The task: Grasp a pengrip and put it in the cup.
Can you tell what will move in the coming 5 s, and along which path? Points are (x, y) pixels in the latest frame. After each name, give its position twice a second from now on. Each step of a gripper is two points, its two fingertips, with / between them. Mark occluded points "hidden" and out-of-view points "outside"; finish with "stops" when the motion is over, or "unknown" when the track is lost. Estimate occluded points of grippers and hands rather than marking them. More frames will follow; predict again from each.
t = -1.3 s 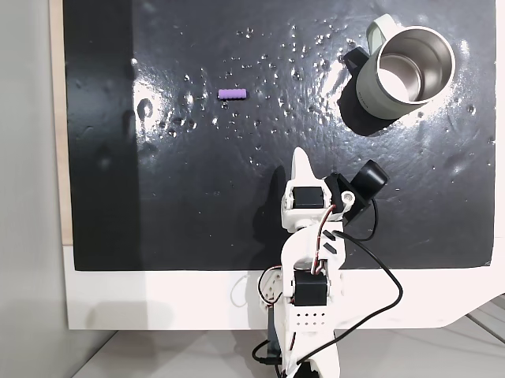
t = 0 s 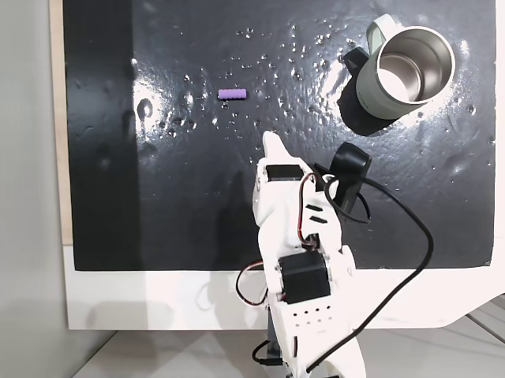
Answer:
purple pen grip: (232, 94) (232, 94) hidden hidden hidden hidden hidden hidden hidden hidden (437, 65)
gripper: (268, 152)/(270, 137) (250, 122)/(253, 104) (244, 97)/(246, 80) (237, 102)/(238, 86) (238, 105)/(238, 90) (238, 104)/(238, 97) (240, 90)/(240, 89) (262, 52)/(262, 51) (399, 76)/(400, 75) (451, 70)/(452, 68) (444, 64)/(458, 44)

